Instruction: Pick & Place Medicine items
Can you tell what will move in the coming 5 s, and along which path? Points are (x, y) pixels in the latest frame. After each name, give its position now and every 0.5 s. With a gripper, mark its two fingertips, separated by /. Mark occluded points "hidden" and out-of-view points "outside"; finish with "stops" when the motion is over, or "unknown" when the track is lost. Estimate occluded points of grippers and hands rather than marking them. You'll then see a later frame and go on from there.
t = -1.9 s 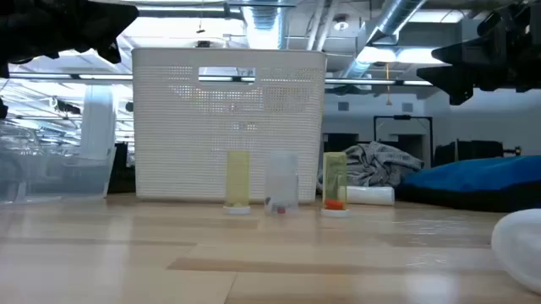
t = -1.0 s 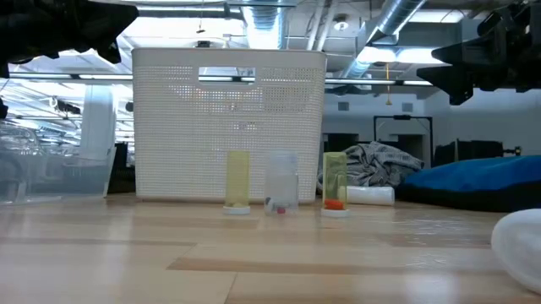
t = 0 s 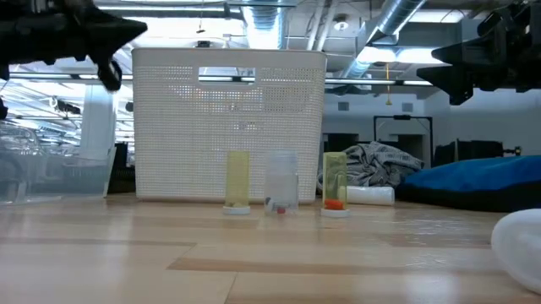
robot's left gripper: (146, 28)/(145, 27) (146, 14)/(146, 14) outside outside outside outside outside outside outside outside outside
robot's right gripper: (430, 57)/(417, 73) (430, 57)/(417, 73) (431, 50)/(417, 67) outside outside outside outside outside outside (387, 51)/(400, 58) (367, 142)/(380, 148)

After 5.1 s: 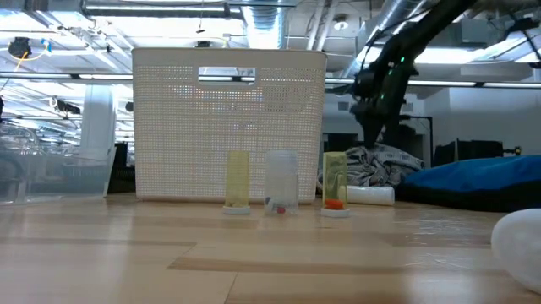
grey patterned cloth: (372, 166) (370, 166) (368, 91) (326, 11) (259, 22) (244, 63) (240, 105) (240, 146) (239, 162) stops
robot's right gripper: (366, 152)/(379, 158) (372, 156)/(372, 156) (376, 69)/(376, 69) outside (264, 8)/(264, 8) (261, 55)/(261, 55) (263, 63)/(264, 64) (259, 45)/(266, 60) outside/(322, 7) outside (432, 68)/(444, 81)

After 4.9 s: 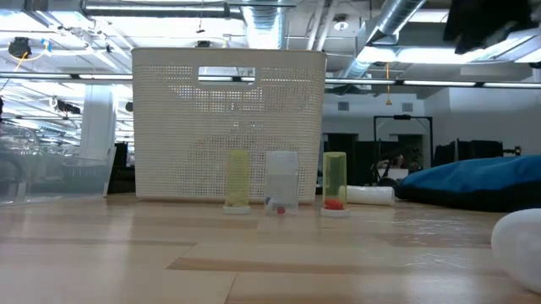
white gauze roll: (369, 195) (369, 195) (369, 195) (366, 195) (363, 195) (361, 195) (360, 195) (360, 194) (355, 166) (370, 34) hidden
robot's right gripper: (442, 47)/(453, 59) (398, 133)/(410, 146) (385, 151)/(392, 160) (383, 187)/(388, 192) (368, 184)/(376, 190) (364, 183)/(373, 189) (374, 191)/(378, 193) (376, 192)/(377, 192) (378, 175)/(378, 176) (389, 41)/(389, 44) outside

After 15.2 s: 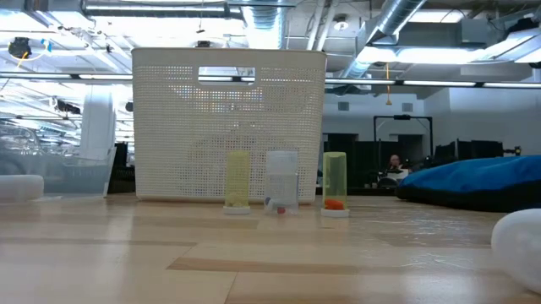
white gauze roll: hidden hidden (45, 46) (30, 79) (26, 122) (57, 187) stops
white gauze roll: (526, 250) (526, 250) (526, 250) (526, 250) (526, 250) (526, 250) (526, 250) (526, 250) (526, 250) (519, 245) (508, 237)
robot's left gripper: outside outside (58, 61)/(67, 49) (15, 95)/(23, 92) (13, 118)/(24, 116) (44, 78)/(30, 56) outside outside outside outside outside
robot's right gripper: outside outside outside outside outside outside outside outside outside/(537, 67) outside outside

